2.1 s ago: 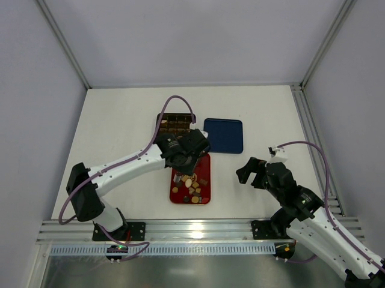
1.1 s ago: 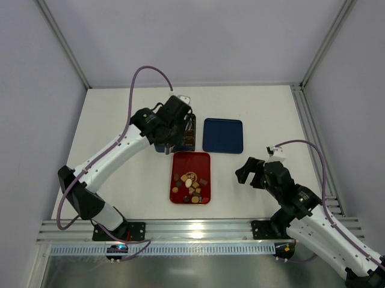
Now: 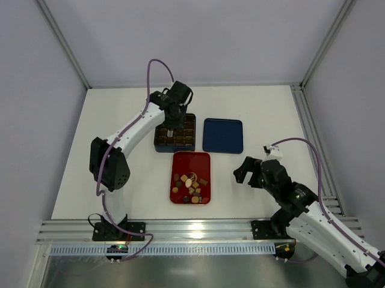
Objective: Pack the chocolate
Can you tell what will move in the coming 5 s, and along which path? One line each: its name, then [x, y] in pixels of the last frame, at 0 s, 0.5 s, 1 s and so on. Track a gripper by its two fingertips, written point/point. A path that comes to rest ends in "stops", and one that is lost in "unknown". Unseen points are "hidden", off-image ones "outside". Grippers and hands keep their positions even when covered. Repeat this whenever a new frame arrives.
metal tongs: [176, 125] [176, 124] [180, 146] [181, 181] [184, 199] [184, 201] [183, 202] [184, 202] [184, 202] [184, 200] [176, 165]
robot's left gripper: [172, 128]/[178, 129] [172, 127]/[179, 128] [174, 149]/[181, 152] [174, 182]/[181, 185] [177, 199]/[184, 203] [178, 201]/[185, 205] [179, 202]/[185, 206] [180, 202]/[186, 206] [180, 200]/[185, 204] [182, 199]/[186, 201] [174, 168]/[179, 170]

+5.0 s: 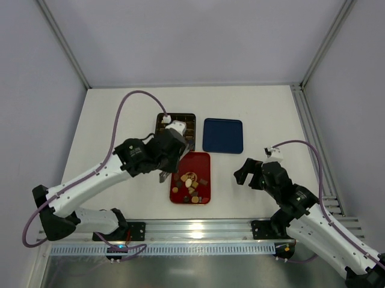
metal tongs: [176, 164] [177, 128] [182, 126] [183, 127] [182, 135] [180, 149] [178, 163] [173, 176] [168, 184] [164, 193] [164, 194]
robot's left gripper: [173, 164]/[178, 165] [176, 126]/[180, 127] [180, 127]/[184, 128] [180, 128]/[185, 129] [179, 128]/[185, 129] [176, 129]/[182, 131] [172, 165]/[178, 167] [161, 185]/[168, 188] [157, 191]/[163, 195] [157, 193]/[164, 197] [159, 193]/[165, 198]

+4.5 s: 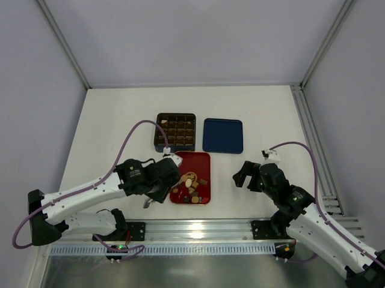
metal tongs: [164, 193] [164, 194] [165, 195] [165, 194] [167, 190] [169, 178] [168, 156] [162, 129] [162, 132] [161, 132] [164, 135]
robot's left gripper: [157, 193]/[164, 197] [159, 193]/[165, 197] [159, 195]/[166, 199] [160, 195]/[166, 199] [163, 191]/[168, 194] [164, 183]/[169, 186] [162, 149]/[167, 151] [157, 132]/[161, 133] [157, 132]/[162, 133] [155, 133]/[163, 134] [158, 136]/[166, 138]

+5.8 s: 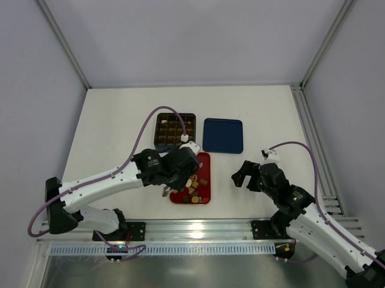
metal tongs: [182, 179] [182, 191] [183, 194] [183, 196] [182, 197] [183, 192] [182, 192] [187, 195] stops
square caramel chocolate: [195, 184] hidden hidden hidden hidden [202, 191] [204, 191] [205, 191] hidden hidden hidden
robot's left gripper: [175, 179]/[183, 184] [176, 191]/[183, 195] [177, 193]/[185, 198] [178, 195]/[184, 199] [178, 195]/[183, 199] [178, 190]/[183, 194] [177, 190]/[184, 194] [181, 195]/[188, 200] [183, 197]/[189, 203] stops

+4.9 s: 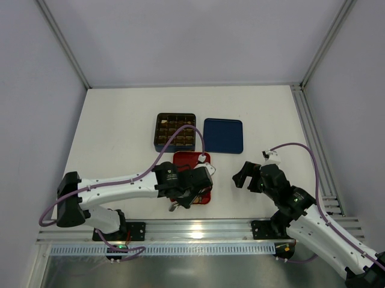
metal tongs: [189, 199] [186, 194] [176, 164] [167, 135] [167, 131] [167, 132] [169, 136] [174, 170] [169, 187] [171, 190] [173, 190]
robot's left gripper: [184, 198]/[189, 202] [182, 193]/[186, 197] [172, 161]/[177, 163] [161, 133]/[166, 134] [162, 134]/[167, 135] [162, 133]/[169, 135] [163, 138]/[171, 140] [167, 172]/[174, 176] [162, 189]/[169, 194] [165, 191]/[172, 196] [168, 191]/[175, 196]

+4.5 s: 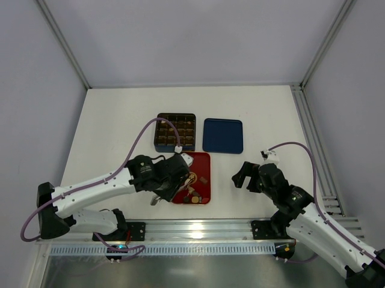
metal tongs: [172, 190] [173, 190] [174, 190] [174, 188] [175, 186] [175, 182] [174, 160] [172, 136] [173, 135] stops
robot's left gripper: [165, 191]/[172, 196] [168, 191]/[175, 196] [168, 190]/[175, 195] [169, 192]/[175, 196] [170, 187]/[175, 190] [170, 185]/[175, 188] [167, 159]/[172, 161] [168, 137]/[173, 138] [169, 135]/[174, 136] stops

